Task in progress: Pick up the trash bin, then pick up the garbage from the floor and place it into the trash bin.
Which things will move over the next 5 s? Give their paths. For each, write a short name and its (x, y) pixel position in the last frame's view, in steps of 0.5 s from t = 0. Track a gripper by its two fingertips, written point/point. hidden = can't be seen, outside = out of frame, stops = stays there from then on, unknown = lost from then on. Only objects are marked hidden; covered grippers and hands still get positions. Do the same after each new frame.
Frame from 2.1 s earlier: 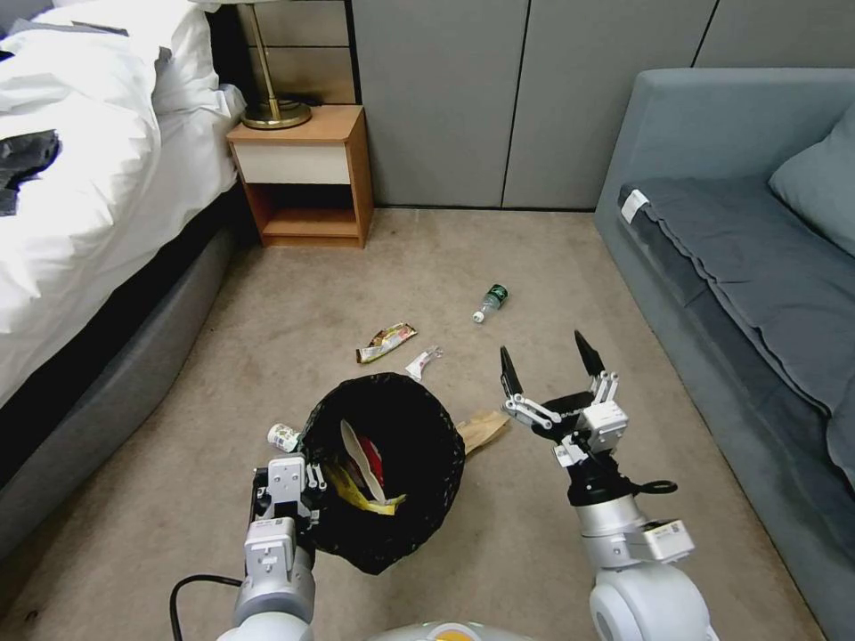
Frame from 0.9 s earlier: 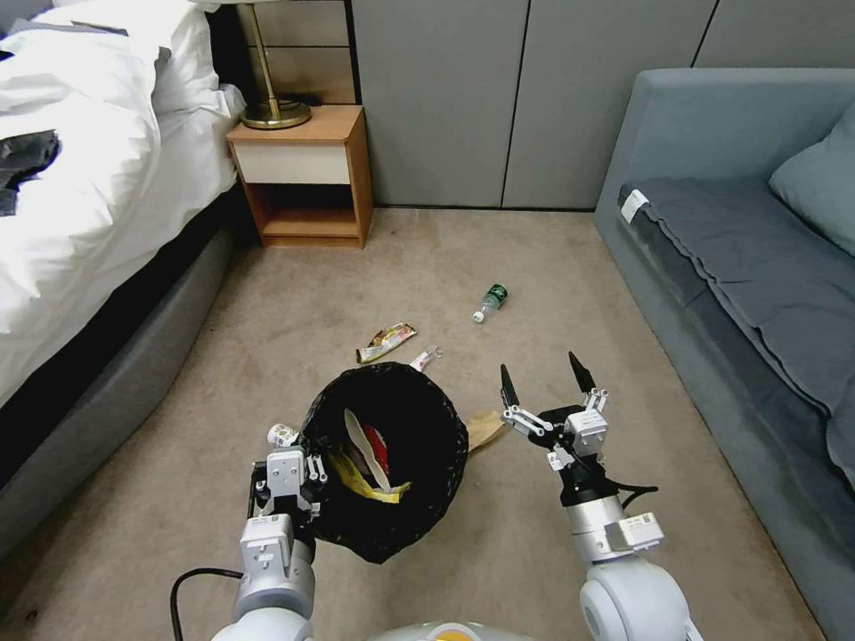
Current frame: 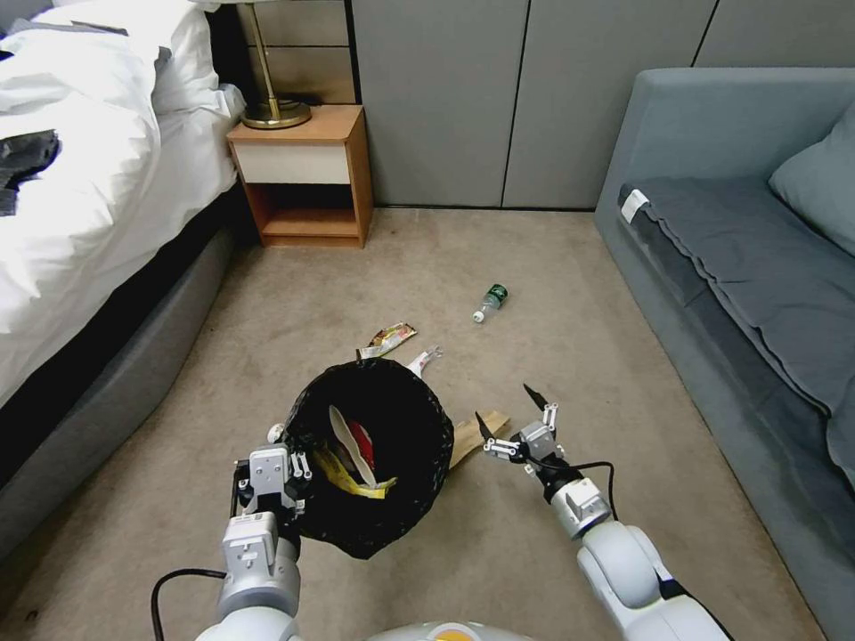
trash bin with black liner: (369, 455) (369, 462) (369, 466) (371, 469) (372, 469) (374, 471) (374, 472) (375, 473) (374, 471) (371, 463) (374, 462)
brown paper bag: (473, 435) (473, 435) (473, 435) (473, 435) (473, 435) (472, 435) (469, 433) (467, 427) (467, 429) (478, 430) (512, 365)
robot's left gripper: (288, 430)/(290, 429) (288, 435)/(290, 435) (288, 439)/(290, 439) (291, 442)/(293, 441) (293, 442)/(295, 442) (294, 444)/(296, 443) (295, 444)/(297, 444) (296, 445)/(298, 445) (295, 444)/(297, 443) (292, 435)/(294, 435) (295, 434)/(297, 434)
robot's right gripper: (525, 386)/(478, 412) (508, 401)/(482, 442) (500, 408)/(482, 451) (497, 412)/(481, 455) (493, 415)/(478, 457) (486, 415)/(473, 457) (478, 408)/(468, 440) (468, 418)/(465, 427) (464, 424)/(464, 424) (493, 418)/(493, 418) (531, 362)/(530, 362)

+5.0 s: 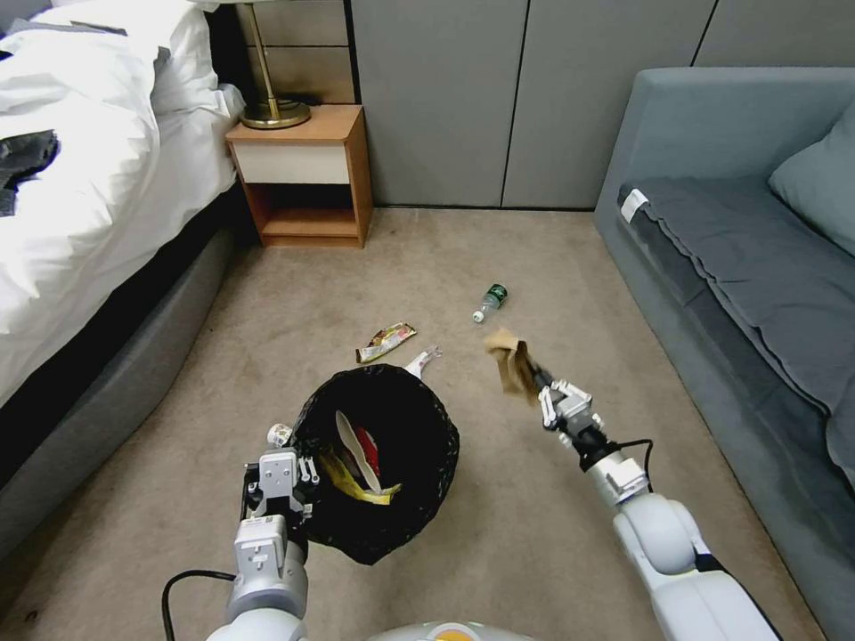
brown paper bag: (512, 365) (464, 306) (425, 367) (387, 427) (372, 460) (367, 472) stops
crumpled white tissue: hidden hidden hidden hidden hidden hidden hidden (430, 455) (451, 459) (488, 466) (497, 482)
plastic bottle with green label: (490, 303) (490, 303) (490, 303) (490, 303) (490, 303) (490, 303) (490, 303) (494, 304) (521, 308) (573, 317) (586, 327)
robot's right gripper: (531, 362)/(530, 362) (472, 315)/(472, 315) (379, 423)/(378, 424) (398, 436)/(398, 436) (434, 420)/(411, 447) (457, 401)/(410, 457) (563, 346)/(489, 367) (583, 382)/(512, 395) (579, 378)/(509, 392) (571, 380)/(502, 395) (569, 379)/(501, 394)

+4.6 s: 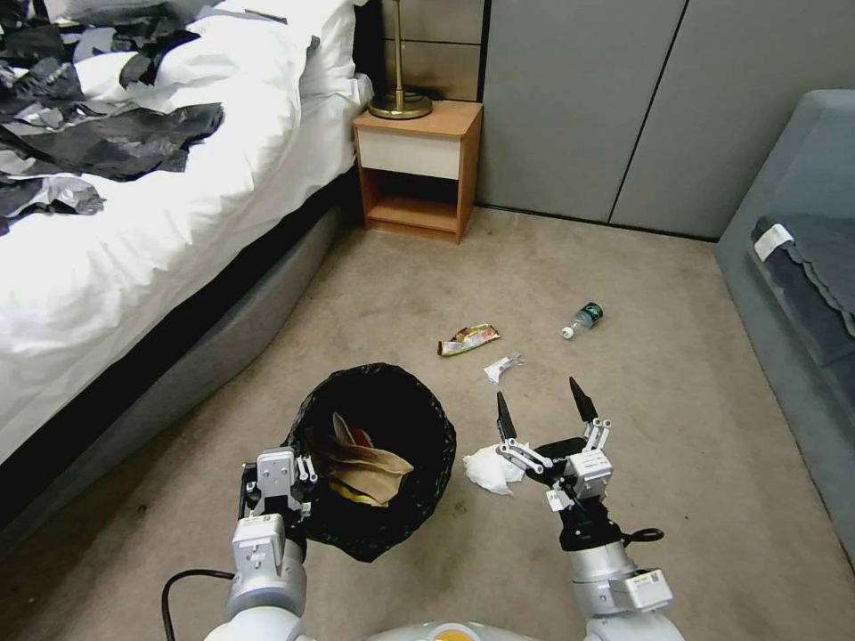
crumpled white tissue: (496, 467) (497, 485) (499, 503) (500, 514) (500, 514) (500, 514) (499, 514) (498, 513) (502, 511) (504, 489) (453, 451)
plastic bottle with green label: (584, 319) (587, 328) (590, 338) stops
robot's right gripper: (569, 381)/(500, 396) (569, 379)/(501, 394) (566, 381)/(500, 396) (555, 395)/(493, 412) (537, 458)/(486, 470) (537, 489)/(490, 499) (534, 487)/(490, 498) (523, 499)/(492, 507) (513, 501)/(504, 503) (510, 480)/(510, 480) (478, 339)/(477, 339)

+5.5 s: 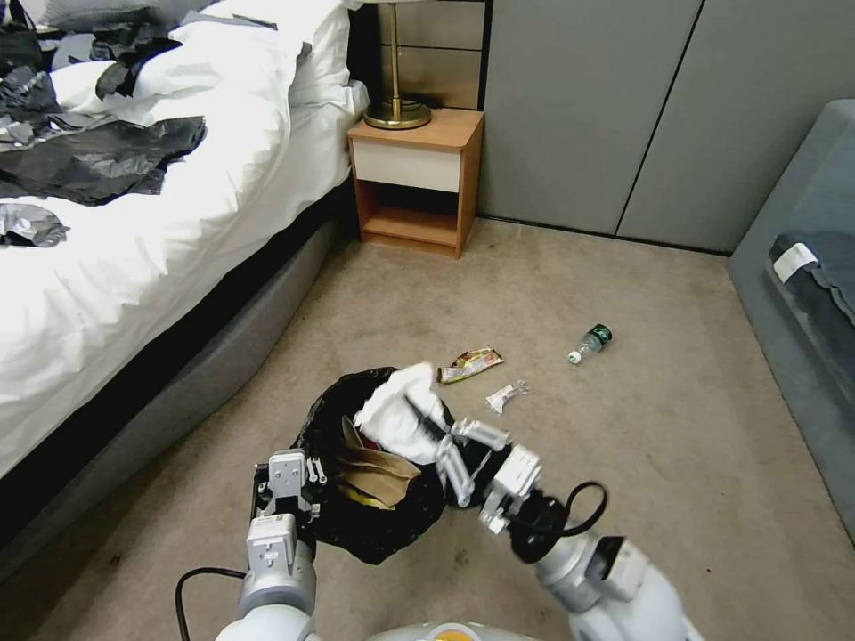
crumpled white tissue: (402, 414) (391, 438) (388, 437) (403, 458) (399, 453) (395, 448) stops
plastic bottle with green label: (592, 343) (592, 343) (592, 343) (592, 343) (592, 343) (592, 343) (592, 343) (592, 344) (598, 359) (607, 384) (614, 401)
robot's right gripper: (411, 398)/(410, 398) (400, 430)/(399, 431) (415, 414)/(388, 436) (455, 417)/(404, 454) (457, 424)/(409, 469) (549, 329)/(475, 353) (628, 386)/(554, 390) (632, 385)/(559, 389) (633, 380)/(560, 383) (634, 376)/(562, 380) (634, 362)/(561, 367)

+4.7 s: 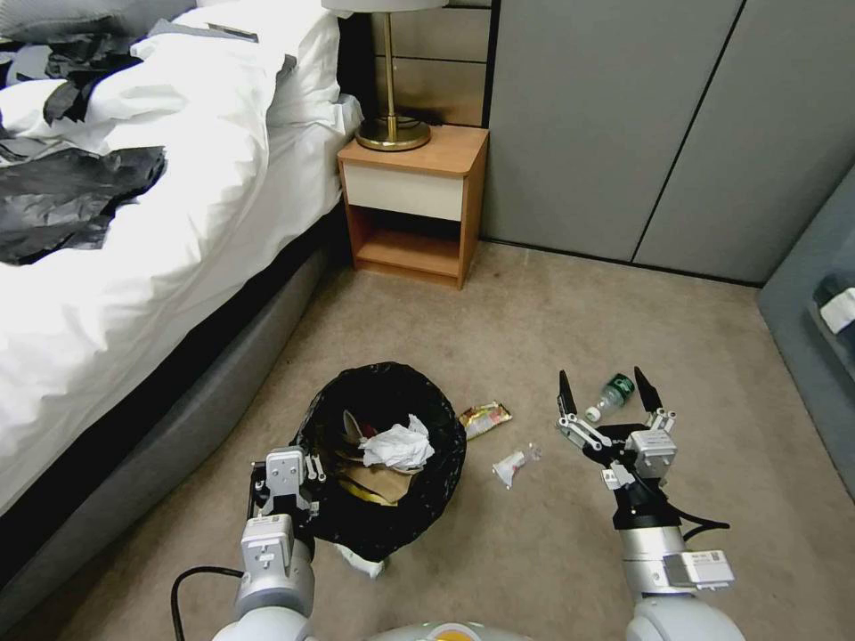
trash bin with black liner: (379, 461) (379, 461) (380, 463) (380, 469) (379, 475) (379, 484) (379, 487) (379, 486) stops
brown paper bag: (371, 474) (370, 474) (371, 477) (371, 483) (368, 489) (369, 497) (370, 501) (370, 500) (370, 497) stops
crumpled white tissue: (397, 446) (396, 446) (396, 448) (396, 454) (394, 461) (394, 469) (395, 473) (394, 472) (395, 469) stops
plastic bottle with green label: (612, 397) (615, 403) (616, 406) (616, 406) (616, 406) (616, 406) (614, 404) (610, 401) (606, 397) (603, 374) (536, 391)
robot's left gripper: (302, 431)/(304, 431) (302, 431)/(304, 431) (303, 434)/(305, 434) (302, 440)/(305, 440) (302, 445)/(305, 445) (304, 455)/(305, 454) (304, 455)/(306, 455) (304, 455)/(306, 455) (304, 453)/(306, 453) stops
robot's right gripper: (635, 372)/(563, 375) (635, 356)/(562, 362) (649, 333)/(581, 333) (638, 358)/(586, 350) (625, 383)/(580, 374) (635, 398)/(592, 390) (638, 406)/(594, 398) (628, 411)/(589, 404) (617, 406)/(599, 403) (611, 389)/(601, 387) (531, 293)/(519, 296)

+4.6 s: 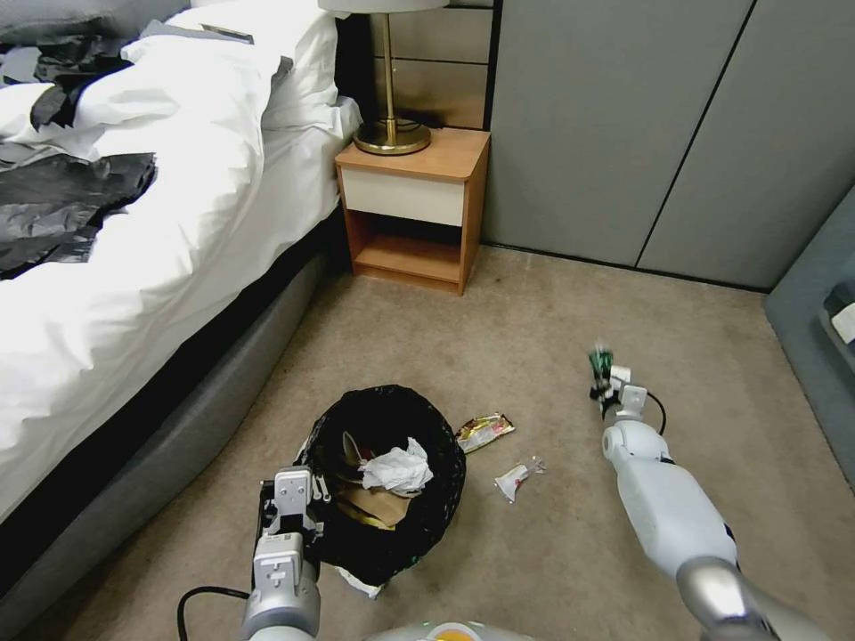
trash bin with black liner: (382, 485) (384, 481) (387, 477) (389, 474) (388, 474) (383, 474) (379, 467) (377, 465) (379, 468) (380, 472) (380, 477)
brown paper bag: (371, 497) (374, 493) (377, 489) (379, 486) (378, 486) (375, 487) (373, 479) (370, 477) (372, 480) (373, 484) (373, 490)
crumpled white tissue: (397, 469) (401, 464) (404, 460) (407, 457) (404, 457) (398, 458) (394, 451) (393, 449) (394, 452) (394, 456) (395, 461)
plastic bottle with green label: (603, 369) (519, 396) (436, 424) (370, 447) (377, 451) (355, 487) (353, 485) (349, 482) (351, 485) (352, 489) (352, 494)
robot's right gripper: (609, 372)/(598, 369) (501, 308)/(488, 313) (391, 415)/(378, 428) (380, 445)/(366, 462) (403, 421)/(363, 464) (428, 360)/(372, 412) (588, 318)/(512, 331) (602, 382)/(532, 385) (564, 416)/(508, 414) (538, 487)/(491, 476) (544, 493)/(498, 481)

